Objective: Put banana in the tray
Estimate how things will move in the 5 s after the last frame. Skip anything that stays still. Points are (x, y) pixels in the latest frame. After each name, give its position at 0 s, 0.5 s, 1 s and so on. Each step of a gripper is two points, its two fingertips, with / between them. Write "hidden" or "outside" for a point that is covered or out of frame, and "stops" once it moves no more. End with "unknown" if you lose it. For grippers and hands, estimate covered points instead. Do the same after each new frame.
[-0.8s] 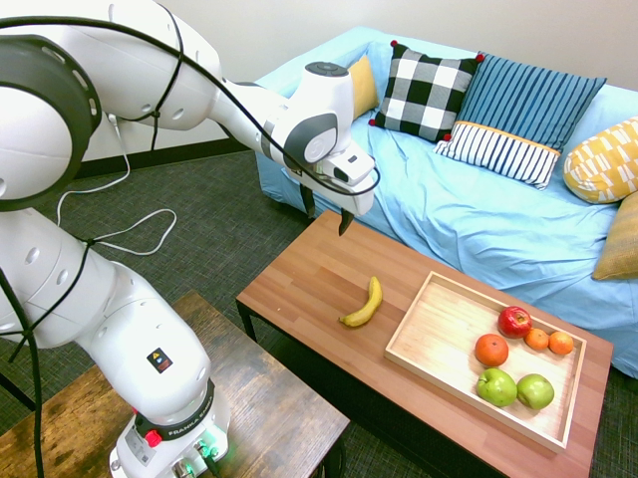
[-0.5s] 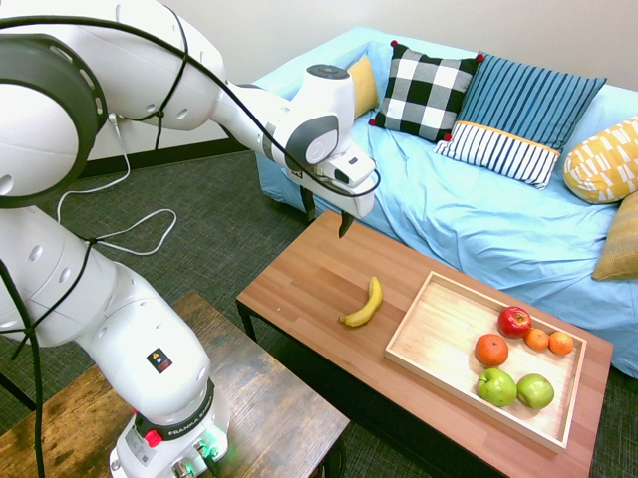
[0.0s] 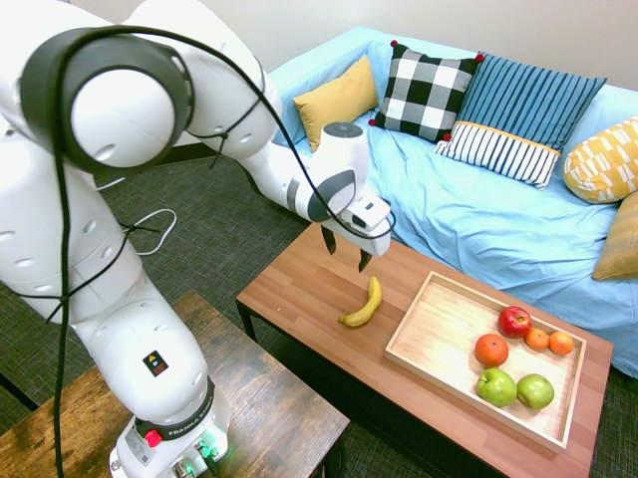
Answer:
yellow banana: (367, 308) (367, 308) (367, 308) (367, 308) (367, 308) (367, 301) (379, 285) (407, 278) (431, 304) (435, 323) (434, 327)
gripper: (363, 270)/(336, 253) (374, 295)/(352, 277) (380, 307)/(360, 289) (381, 315)/(362, 295) (381, 315)/(365, 299) (382, 315)/(369, 301) (385, 287)/(378, 281) (424, 283)/(417, 277) (449, 313)/(443, 306) (450, 334)/(444, 326) (447, 338)/(442, 331)

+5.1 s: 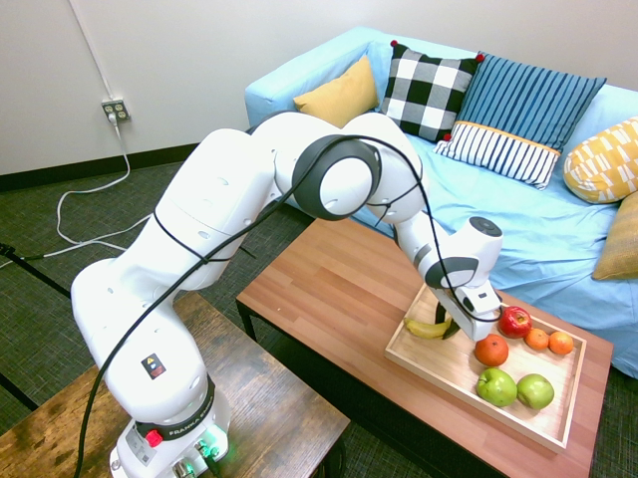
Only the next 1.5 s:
gripper: (447, 338)/(441, 331) (447, 341)/(435, 324) (451, 343)/(432, 319) (456, 327)/(434, 303)

